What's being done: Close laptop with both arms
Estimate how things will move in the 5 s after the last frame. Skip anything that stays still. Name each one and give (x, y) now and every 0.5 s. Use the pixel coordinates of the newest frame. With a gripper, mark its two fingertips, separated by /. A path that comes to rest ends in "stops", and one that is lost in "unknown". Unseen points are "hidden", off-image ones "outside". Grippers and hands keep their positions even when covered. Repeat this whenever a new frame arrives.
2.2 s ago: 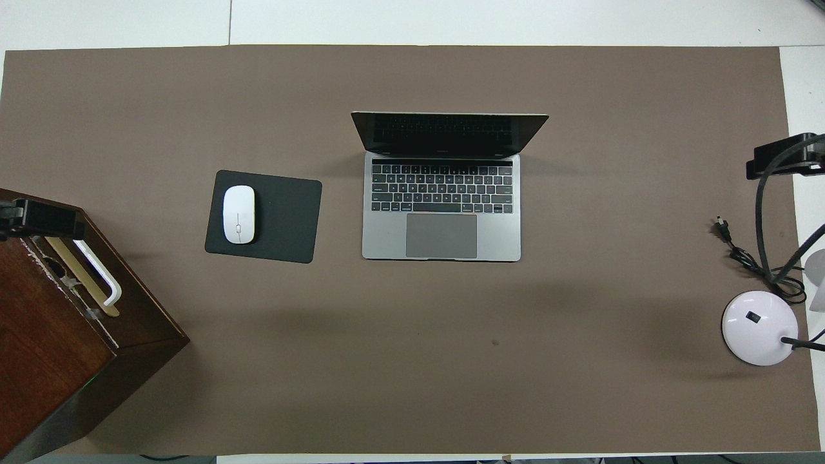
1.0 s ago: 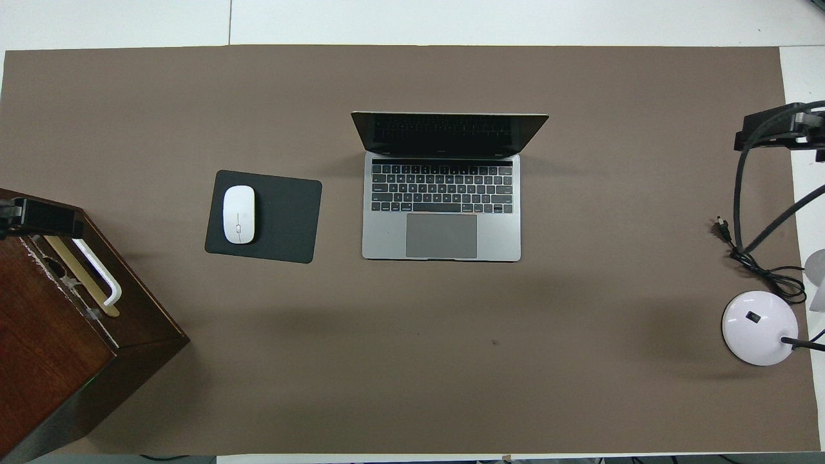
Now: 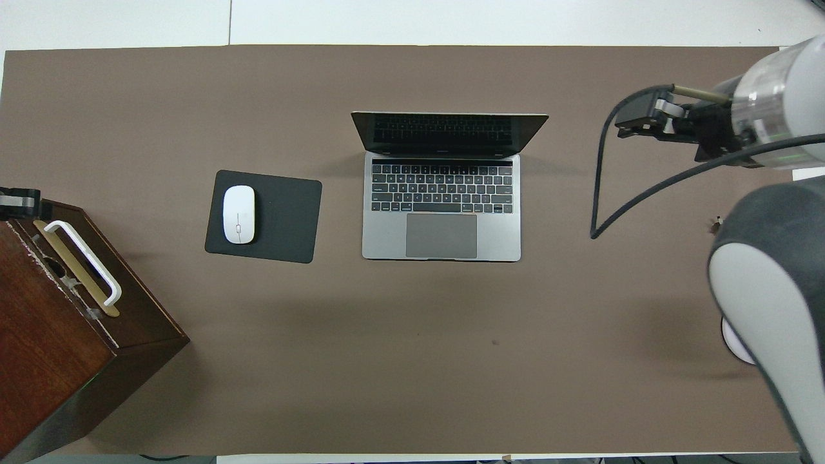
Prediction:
robot's left gripper: (57, 200)/(56, 200) (143, 214)/(142, 214) (204, 234)/(203, 234) (254, 235)/(253, 234) (292, 232)/(291, 232) (329, 230)/(329, 229) (347, 231)/(346, 231) (351, 232)/(350, 231) (364, 236)/(364, 236) (372, 241)/(371, 241) (375, 244)/(375, 244)
robot's right gripper: (667, 150)/(597, 125) (611, 138)/(543, 119) (572, 119)/(503, 122) (544, 93)/(476, 100) (539, 56)/(500, 58) (504, 54)/(503, 54) (463, 61)/(462, 61) (485, 48)/(484, 48) (493, 52)/(492, 52) (485, 59)/(484, 58) (467, 71)/(467, 70)

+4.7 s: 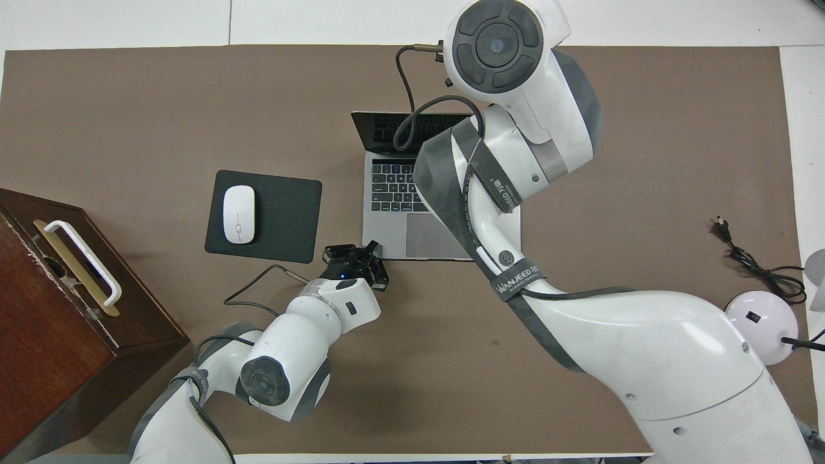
silver laptop: (445, 187) (445, 187) (445, 187) (445, 187) (445, 187) (445, 191) (445, 197) (445, 204) stops
robot's right gripper: (479, 62)/(479, 62) (462, 73)/(461, 73) (459, 71)/(458, 71) (456, 74)/(456, 74) (451, 92)/(451, 92) (438, 110)/(438, 110) (423, 129)/(422, 129) (415, 151)/(415, 151) (410, 164)/(409, 164) (407, 170)/(406, 170) (406, 174)/(406, 174)

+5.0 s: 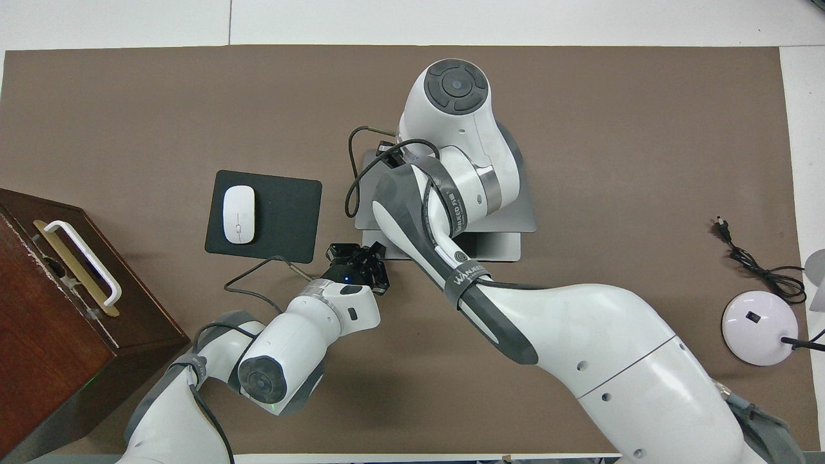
robot's left gripper: (377, 244)/(376, 243) (377, 244)/(376, 243) (377, 244)/(376, 243) (377, 244)/(376, 243) (377, 244)/(376, 243) (377, 244)/(376, 243) (377, 244)/(376, 243) (376, 243)/(376, 243) (376, 244)/(375, 243) (353, 249)/(352, 248) (332, 259)/(332, 259)
robot's right gripper: (406, 174)/(406, 174) (404, 176)/(403, 176) (402, 176)/(401, 176) (402, 178)/(401, 178) (402, 178)/(401, 178) (401, 178)/(400, 178) (420, 172)/(419, 172) (490, 167)/(490, 167) (597, 171)/(596, 171) (757, 155)/(756, 155) (821, 158)/(820, 158)

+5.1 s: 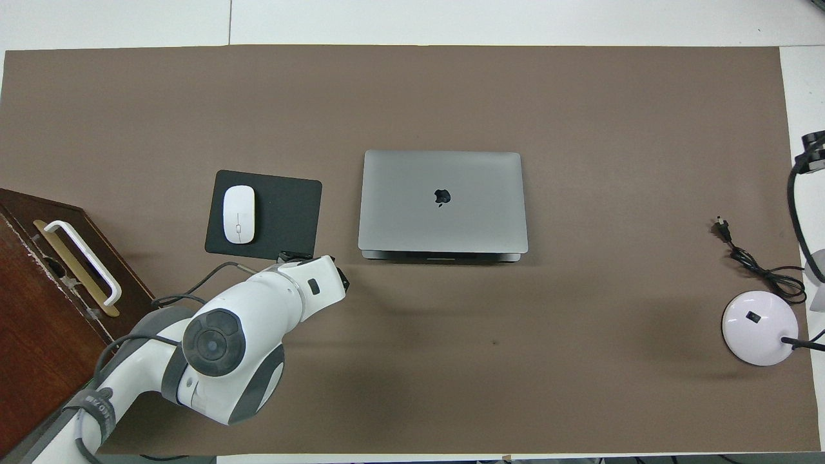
robot's left gripper: (330, 259)/(329, 259) (328, 253)/(328, 252) (282, 241)/(282, 241) (223, 226)/(222, 226) (129, 213)/(128, 213) (79, 188)/(74, 188) (74, 182)/(13, 185) (65, 182)/outside stops
robot's right gripper: (804, 164)/(803, 164) (759, 159)/(736, 161) (796, 159)/(727, 163) (808, 190)/(736, 194) (808, 192)/(737, 196) (821, 191)/(747, 194) (821, 191)/(746, 194) (822, 191)/(747, 193) (823, 191)/(748, 193) (819, 191)/(745, 193) (816, 180)/(742, 182)

